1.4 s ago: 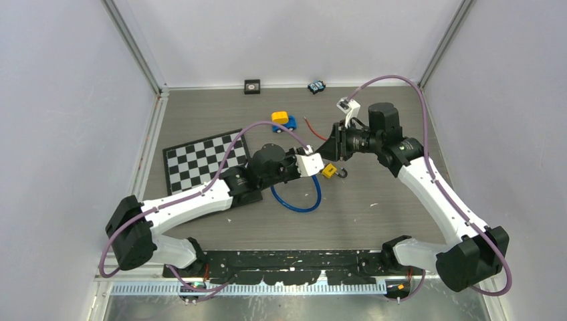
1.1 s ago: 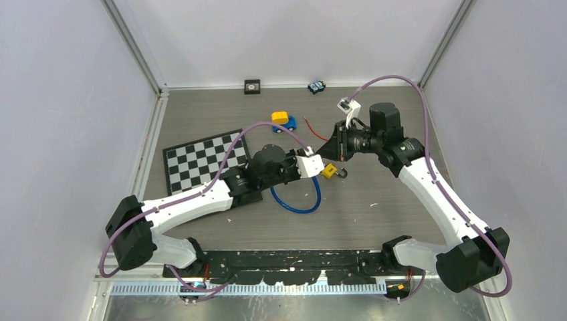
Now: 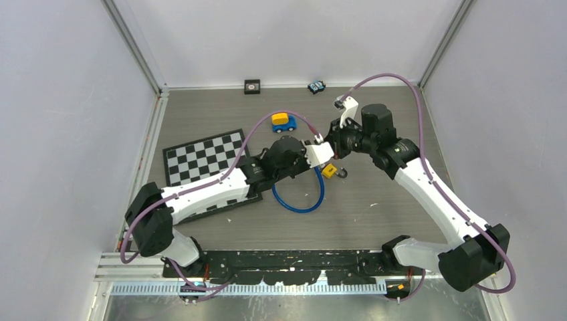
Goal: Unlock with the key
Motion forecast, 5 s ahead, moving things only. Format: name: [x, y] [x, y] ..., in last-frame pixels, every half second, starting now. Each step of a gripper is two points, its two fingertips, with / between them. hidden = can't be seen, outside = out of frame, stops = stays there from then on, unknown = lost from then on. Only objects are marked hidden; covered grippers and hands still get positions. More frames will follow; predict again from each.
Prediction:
blue cable lock: [299, 180] [297, 180] [295, 181] [294, 181] [294, 180] [293, 180] [291, 179] [285, 178] [298, 179] [311, 180] [306, 176]
robot's left gripper: [304, 153]/[307, 160] [300, 154]/[303, 160] [298, 157]/[301, 164] [295, 158]/[298, 165] [292, 156]/[295, 163] [292, 157]/[296, 163] [290, 152]/[293, 158] [289, 146]/[290, 152] [295, 147]/[297, 153] [295, 150]/[297, 157] [284, 144]/[287, 150]
robot's right gripper: [316, 148]/[316, 148] [313, 148]/[313, 148] [311, 153]/[311, 153] [305, 154]/[305, 154] [302, 152]/[302, 152] [301, 153]/[301, 153] [302, 149]/[302, 149] [303, 148]/[303, 148] [305, 143]/[308, 148] [327, 146]/[330, 145] [336, 151]/[342, 149]

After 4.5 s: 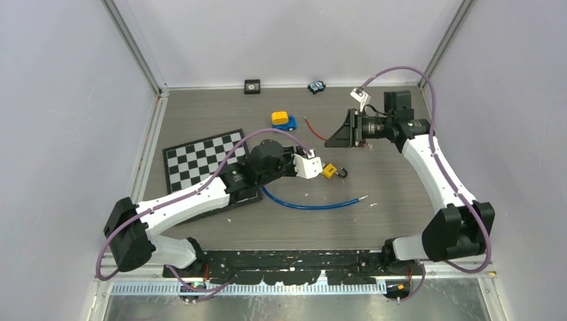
blue cable lock: [312, 181] [307, 177] [307, 174] [301, 178] [306, 180] [315, 180] [321, 182] stops
robot's left gripper: [296, 149]/[298, 156] [285, 146]/[288, 152] [290, 132]/[293, 139] [272, 154]/[276, 158] [277, 149]/[282, 152] [277, 152]/[282, 153] [277, 153]/[287, 155] [265, 144]/[285, 152] [237, 132]/[260, 145] [202, 135]/[230, 148] [193, 154]/[221, 163]
robot's right gripper: [325, 144]/[329, 144] [336, 150]/[341, 148] [341, 150]/[346, 149] [350, 157]/[356, 156] [335, 170]/[339, 168] [336, 173]/[340, 170] [345, 169]/[350, 166] [347, 167]/[354, 163] [362, 142]/[383, 139] [370, 140]/[396, 139] [371, 142]/[397, 141]

